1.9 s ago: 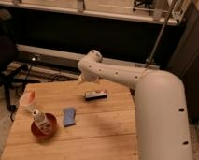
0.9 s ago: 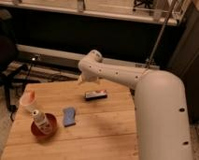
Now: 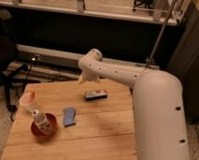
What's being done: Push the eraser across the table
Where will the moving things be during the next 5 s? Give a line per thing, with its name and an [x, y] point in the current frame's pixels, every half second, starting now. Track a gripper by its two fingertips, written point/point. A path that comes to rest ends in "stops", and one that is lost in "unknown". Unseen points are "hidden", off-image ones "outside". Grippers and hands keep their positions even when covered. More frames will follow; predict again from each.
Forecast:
black and white eraser: [96, 95] [96, 95] [96, 95] [96, 96] [97, 97] [98, 101] [99, 105] [99, 111] [99, 118] [99, 123] [99, 126]
robot's right gripper: [96, 83]/[77, 85] [100, 80]/[83, 82] [98, 87]/[82, 91] [99, 88]/[82, 93] [100, 91]/[84, 94] [102, 94]/[85, 97] [102, 99]/[85, 102] [103, 105]/[85, 107] [105, 113]/[86, 115] [104, 121]/[84, 121] [104, 130]/[83, 127]

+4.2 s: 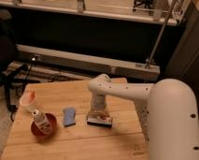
black and white eraser: [99, 121] [99, 124] [99, 127] [98, 129] [98, 129] [98, 130] [97, 130] [94, 131] [94, 131] [92, 133] [90, 134]
robot's right gripper: [105, 116]/[85, 117] [104, 125]/[84, 124] [103, 130]/[82, 127] [109, 121]/[95, 119] [112, 121]/[110, 121] [104, 118]/[103, 119] [98, 122]/[97, 122] [85, 119]/[84, 119] [98, 113]/[97, 114] [98, 125]/[97, 125] [89, 129]/[87, 129]

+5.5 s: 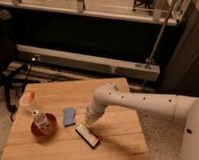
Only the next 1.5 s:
black and white eraser: [88, 136] [88, 136] [88, 136] [81, 139]
robot's right gripper: [85, 123]/[84, 123] [96, 122]/[95, 122] [93, 128]/[92, 129] [89, 133]/[88, 134]

